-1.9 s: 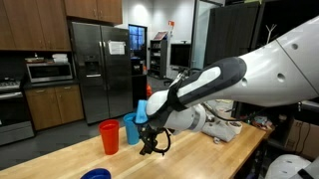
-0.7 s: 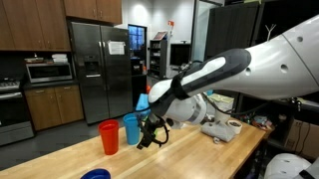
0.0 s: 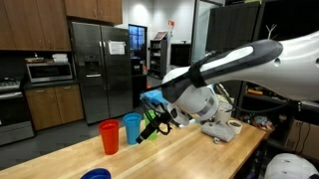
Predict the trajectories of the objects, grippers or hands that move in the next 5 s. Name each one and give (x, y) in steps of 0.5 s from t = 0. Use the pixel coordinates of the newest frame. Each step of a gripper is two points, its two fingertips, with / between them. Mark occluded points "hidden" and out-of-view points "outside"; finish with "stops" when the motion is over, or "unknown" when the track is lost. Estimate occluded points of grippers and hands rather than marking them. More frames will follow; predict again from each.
gripper: (136, 143)/(144, 132) (134, 140)/(143, 132) (134, 141)/(143, 132) (141, 134)/(151, 126) (147, 133)/(155, 123) (147, 129)/(154, 118) (146, 126)/(154, 116) (151, 108)/(158, 101) (156, 106)/(162, 102) (159, 103)/(165, 100) (162, 104)/(167, 100)

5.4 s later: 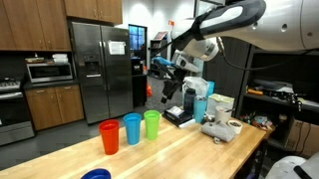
gripper: (162, 104)/(167, 100) (162, 104)/(167, 101) (172, 103)/(177, 100) (178, 89)/(183, 86) (171, 84)/(175, 80) (163, 85)/(167, 80) (160, 88)/(165, 83) (158, 93)/(163, 88) (157, 95)/(162, 90) (156, 96)/(161, 91) (150, 103)/(155, 97)

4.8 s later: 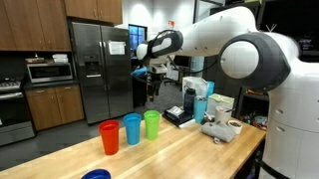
gripper: (152, 101)/(157, 95) (150, 103)/(154, 97) (147, 108)/(151, 102) (146, 109)/(151, 103) (147, 114)/(152, 109) stops

